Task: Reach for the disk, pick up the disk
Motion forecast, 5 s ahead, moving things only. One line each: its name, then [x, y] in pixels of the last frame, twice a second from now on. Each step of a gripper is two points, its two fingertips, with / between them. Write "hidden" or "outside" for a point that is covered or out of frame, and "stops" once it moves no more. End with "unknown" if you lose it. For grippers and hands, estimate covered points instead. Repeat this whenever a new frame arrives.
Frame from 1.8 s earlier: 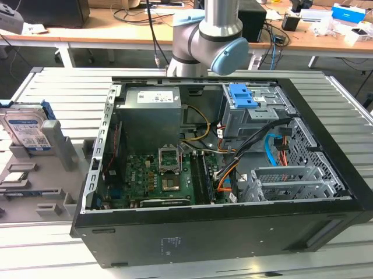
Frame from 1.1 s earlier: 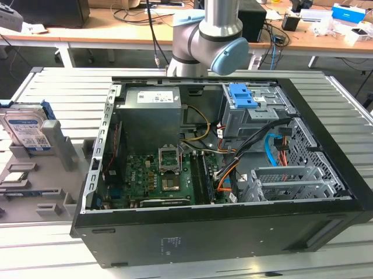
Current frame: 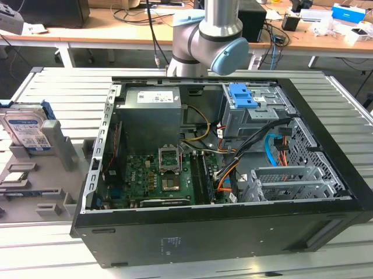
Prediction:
gripper: outside outside outside outside outside outside [2, 95]/outside [0, 93]/outside stops

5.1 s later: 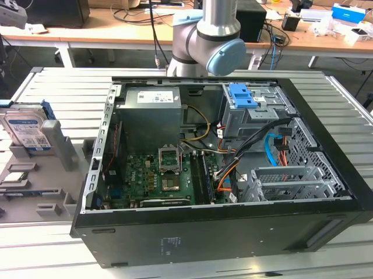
gripper: outside [0, 94]/outside [1, 94]/outside [2, 95]/outside [3, 96]/outside [5, 97]/outside [6, 99]/outside [9, 103]/outside [11, 108]/[3, 120] [14, 112]/[6, 124] [15, 114]/[7, 126]

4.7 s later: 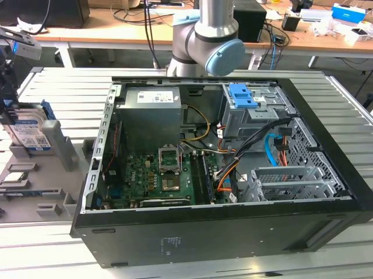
hard disk in blue caddy: [30, 128] [30, 128] [31, 128] [31, 128] [31, 128] [31, 128] [31, 128] [30, 125] [28, 122] [27, 119] [25, 116]
gripper: [15, 113]/[6, 125] [15, 115]/[8, 127] [16, 115]/[8, 128] [15, 118]/[10, 126] [15, 118]/[10, 126] [15, 118]/[10, 126] [15, 117]/[10, 126] [13, 115]/[8, 123] [11, 111]/[5, 120] [9, 108]/[3, 116] [6, 103]/[0, 112]

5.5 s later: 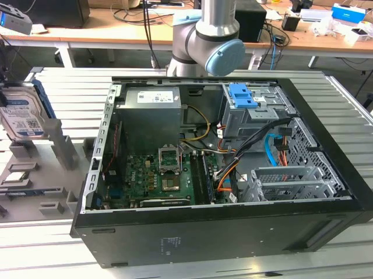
hard disk in blue caddy: [23, 111] [22, 109] [20, 105] [18, 99] [16, 92] [14, 84] [11, 76] [8, 69] [6, 60] [4, 53] [3, 46]
gripper: [4, 100]/outside [1, 96]/outside outside outside outside outside outside outside outside outside outside

